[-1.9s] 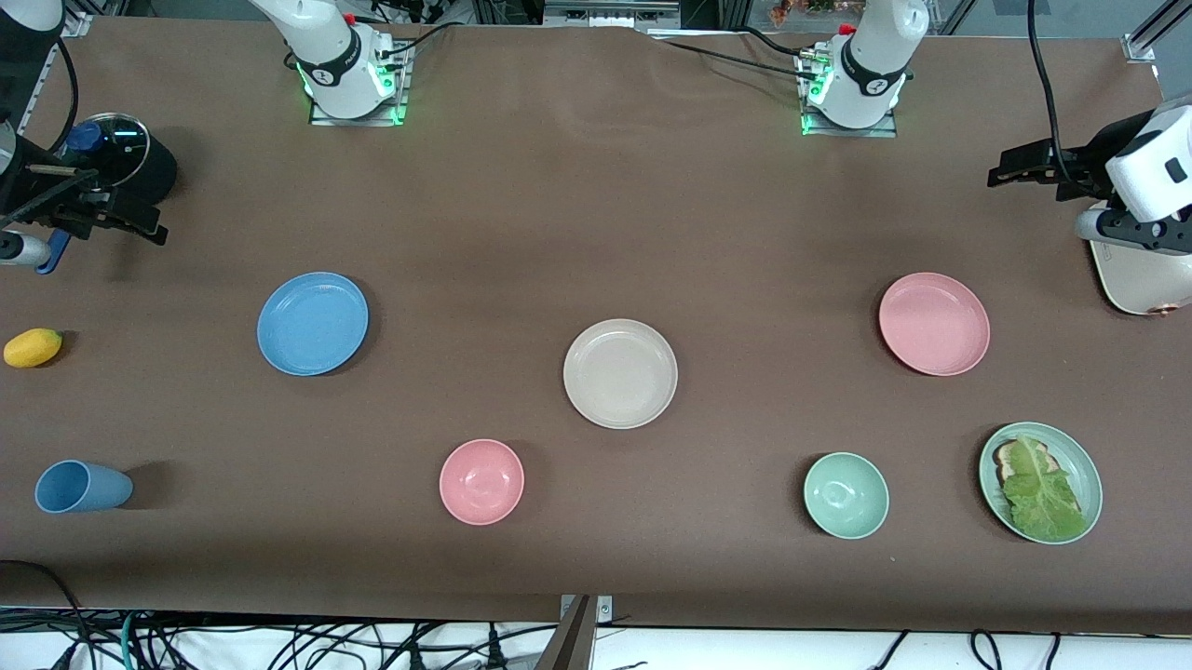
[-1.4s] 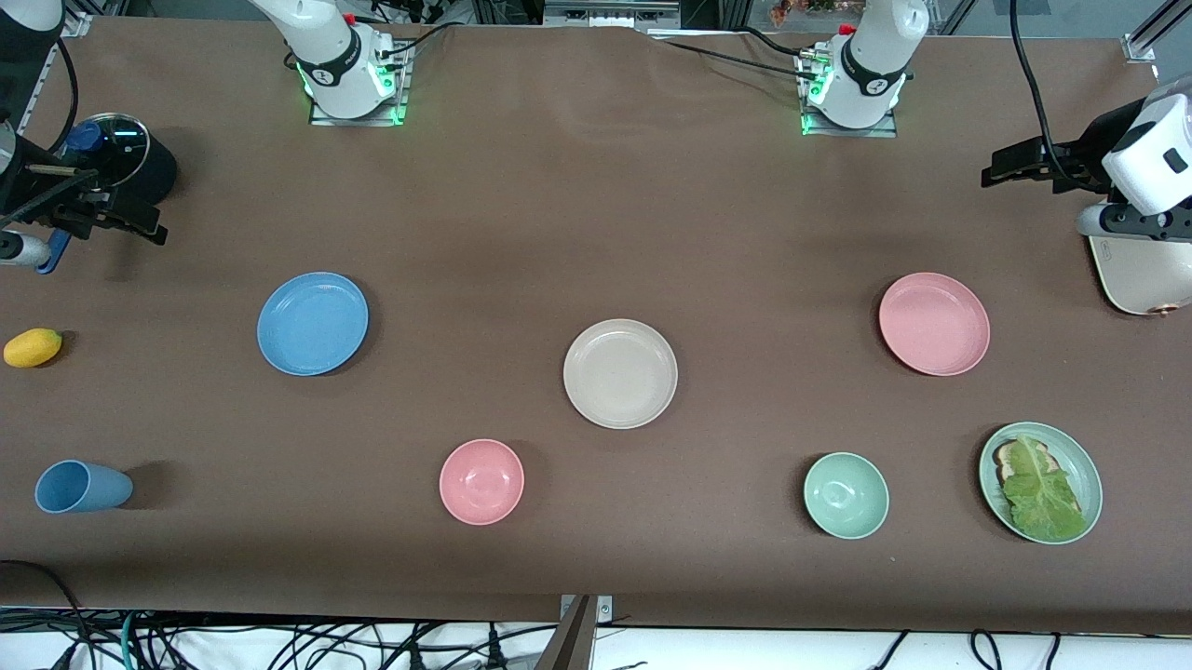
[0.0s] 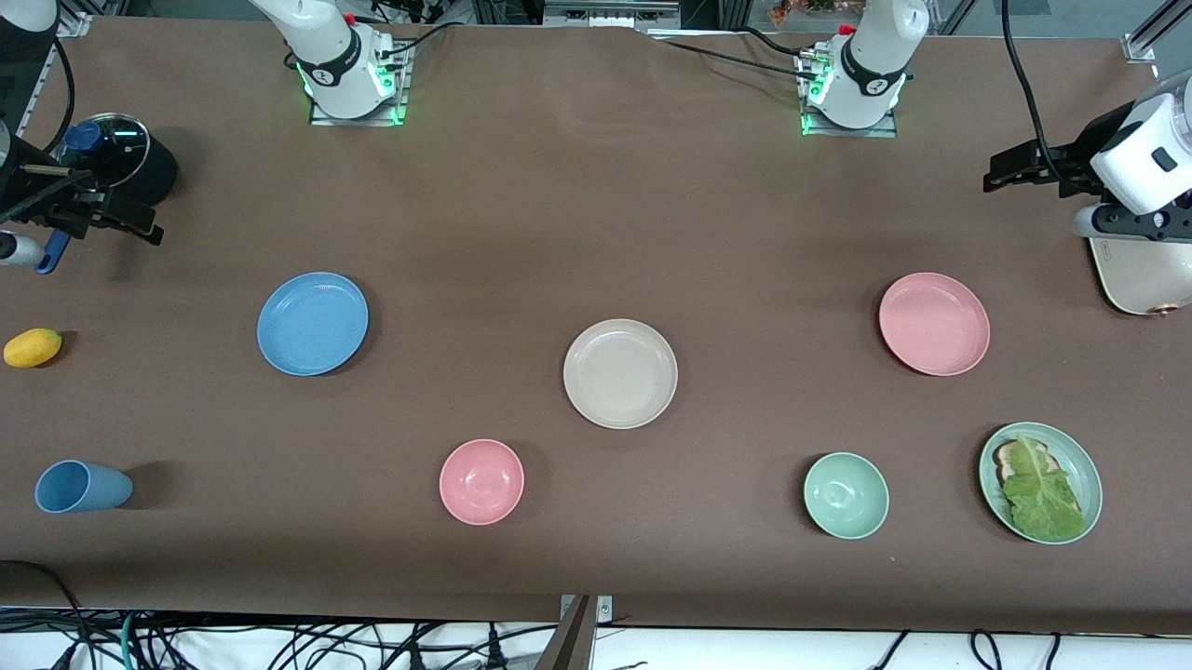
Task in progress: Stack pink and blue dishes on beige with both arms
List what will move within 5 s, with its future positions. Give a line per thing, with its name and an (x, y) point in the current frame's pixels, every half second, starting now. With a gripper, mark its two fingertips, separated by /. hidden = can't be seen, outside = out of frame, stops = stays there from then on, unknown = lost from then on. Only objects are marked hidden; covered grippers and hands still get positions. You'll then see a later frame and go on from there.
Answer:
pink plate: (935, 324) (935, 324) (935, 324) (935, 324) (935, 324) (935, 324) (935, 324) (935, 324) (935, 325) (931, 332) (898, 336)
robot's left gripper: (988, 183)/(1058, 189) (988, 188)/(1058, 193) (964, 230)/(1030, 233) (954, 279)/(1015, 281) (1003, 316)/(1057, 324) (1005, 337)/(1049, 347) (992, 344)/(1030, 355) (973, 341)/(1008, 353) (971, 343)/(988, 350) (981, 345)/(983, 346) (979, 341)/(981, 342)

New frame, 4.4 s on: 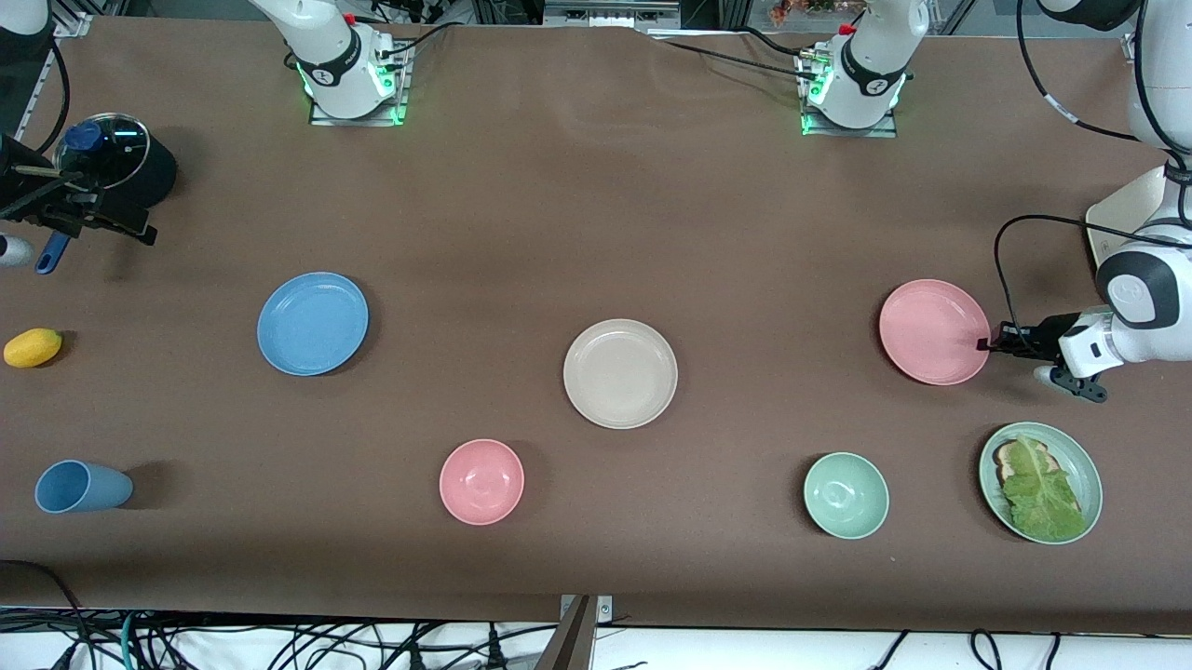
pink plate: (935, 331) (902, 335) (869, 340) (797, 353) (713, 369) (649, 372) (633, 373) (625, 373) stops
robot's left gripper: (981, 346)/(983, 346) (981, 341)/(983, 341) (933, 349)/(935, 349) (855, 365)/(857, 365) (765, 373)/(768, 373) (698, 364)/(700, 364) (680, 364)/(683, 363) (672, 361)/(677, 360) (670, 369)/(694, 365) (723, 365)/(758, 361) (796, 368)/(836, 370)

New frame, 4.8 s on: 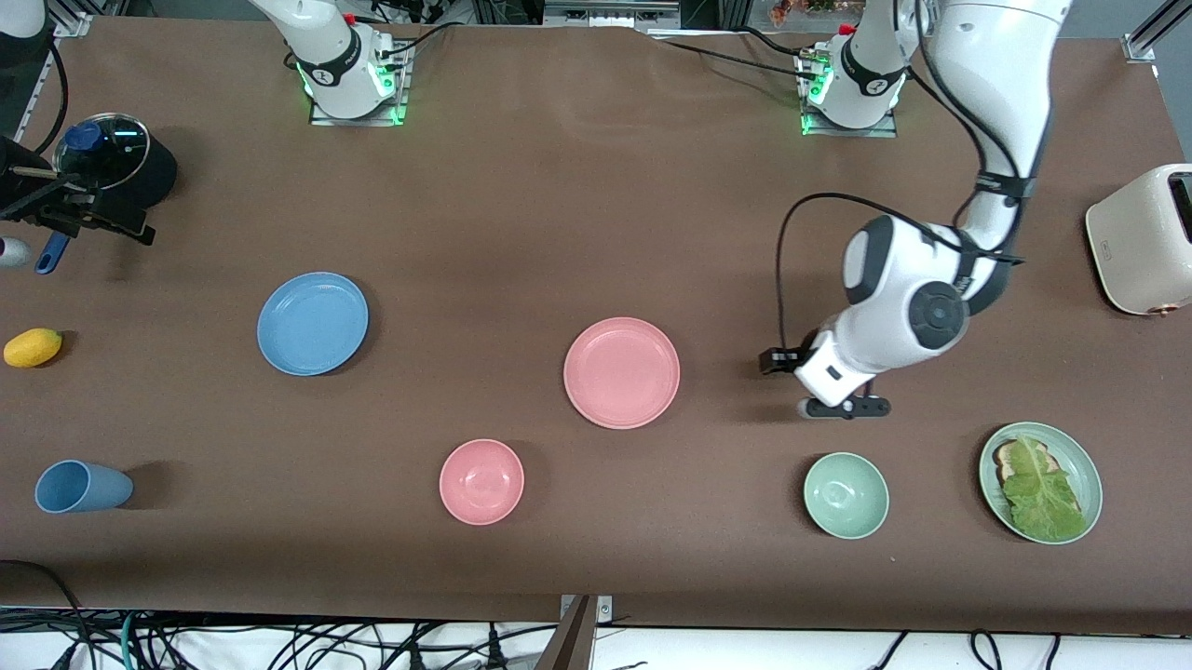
blue plate: (313, 324) (313, 324) (313, 324) (313, 324) (311, 326) (310, 329) (313, 329) (366, 339) (462, 361) (564, 388) (606, 396)
robot's left gripper: (763, 368)/(801, 368) (843, 367)/(889, 374) (908, 357)/(958, 369) (937, 329)/(991, 341) (965, 293)/(1025, 302) (1000, 232)/(1068, 244) (1014, 201)/(1084, 212) (1027, 169)/(1101, 174) (1022, 167)/(1095, 171) (1019, 169)/(1092, 173) (1012, 170)/(1085, 175)
robot's right gripper: (81, 231)/(148, 239) (95, 247)/(160, 255) (171, 289)/(223, 299) (220, 318)/(259, 324) (248, 320)/(273, 323) (263, 319)/(265, 319) (268, 316)/(270, 316) (309, 326)/(311, 326) (407, 343)/(409, 343) (516, 361)/(518, 362) (563, 370)/(565, 371)

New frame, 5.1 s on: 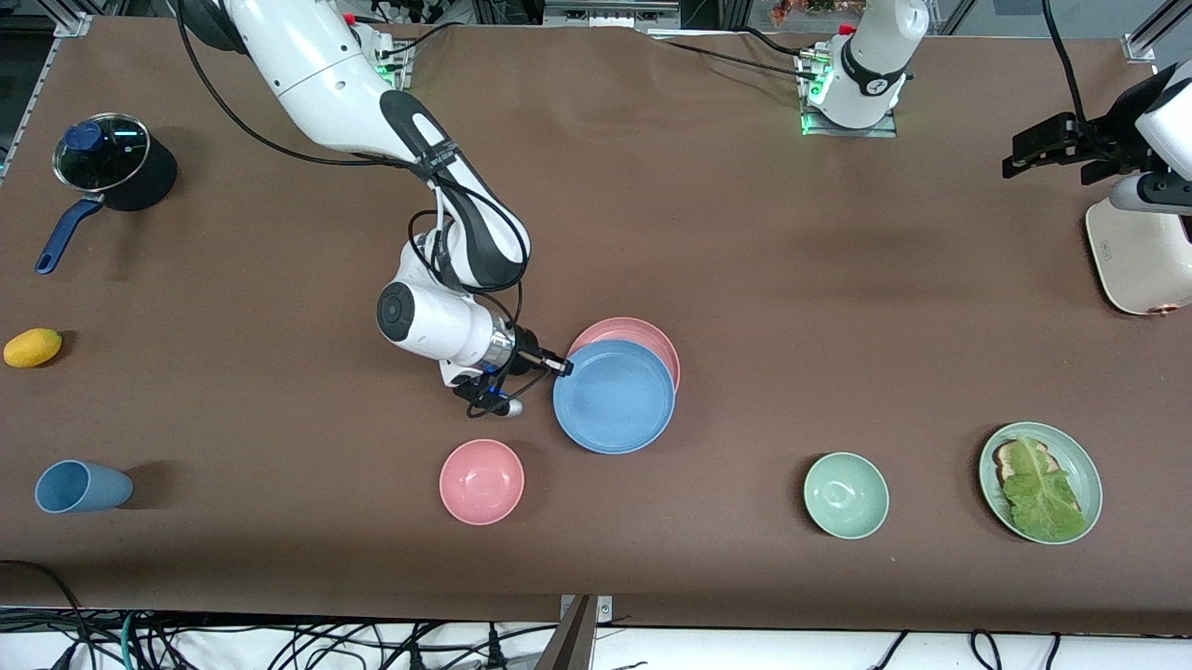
blue plate: (613, 396) (619, 386) (625, 375) (616, 364) (605, 361) stops
robot's right gripper: (566, 369)/(567, 370) (569, 366)/(571, 367) (579, 352)/(581, 353) (567, 345)/(575, 347) (518, 351)/(557, 362) (437, 343)/(486, 355) (338, 348)/(391, 354) (227, 337)/(284, 347) (108, 317)/(174, 324) (71, 258)/(140, 263) (76, 248)/(144, 253)

